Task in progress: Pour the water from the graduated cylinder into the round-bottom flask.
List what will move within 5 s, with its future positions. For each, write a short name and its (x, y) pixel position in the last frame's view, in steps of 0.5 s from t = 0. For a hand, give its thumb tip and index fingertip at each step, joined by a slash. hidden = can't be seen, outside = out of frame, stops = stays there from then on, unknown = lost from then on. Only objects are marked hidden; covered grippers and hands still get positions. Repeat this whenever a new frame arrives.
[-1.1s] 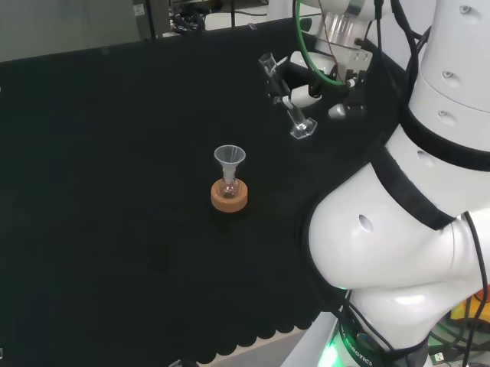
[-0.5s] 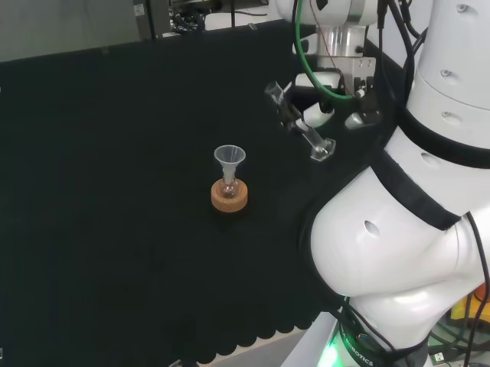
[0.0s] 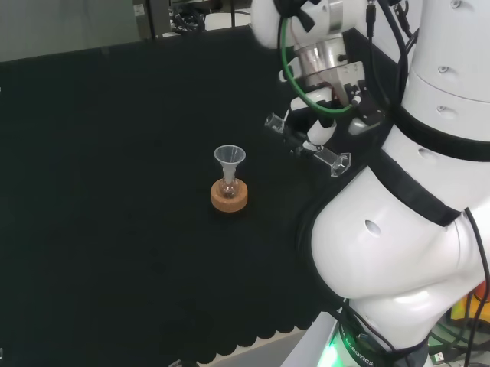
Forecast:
clear graduated cylinder: (306, 144) (296, 149) (290, 151) (285, 151) (283, 151) (283, 151) (283, 148) (283, 148) (284, 145) (285, 143) (286, 141)
white five-fingered robot hand: (298, 151)/(288, 138) (286, 159)/(276, 146) (281, 161)/(271, 150) (277, 162)/(266, 151) (276, 162)/(264, 151) (276, 161)/(263, 150) (276, 159)/(263, 149) (276, 159)/(263, 150) (277, 158)/(263, 148) (279, 156)/(263, 148) (280, 154)/(265, 147)

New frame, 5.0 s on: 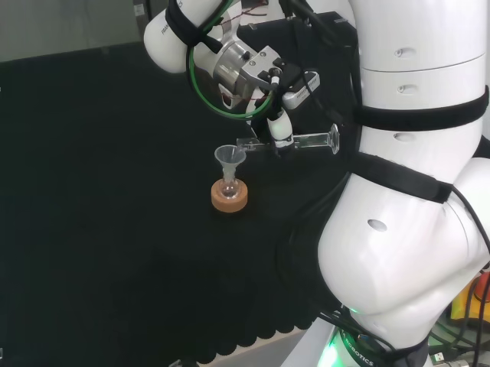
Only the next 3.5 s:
clear graduated cylinder: (286, 141) (287, 141) (283, 138) (283, 138) (282, 138) (282, 137) (284, 132) (287, 126)
white five-fingered robot hand: (280, 154)/(265, 147) (280, 153)/(265, 146) (276, 151)/(260, 145) (276, 151)/(260, 145) (276, 152)/(260, 146) (276, 151)/(261, 143) (277, 144)/(264, 134) (278, 136)/(267, 124)

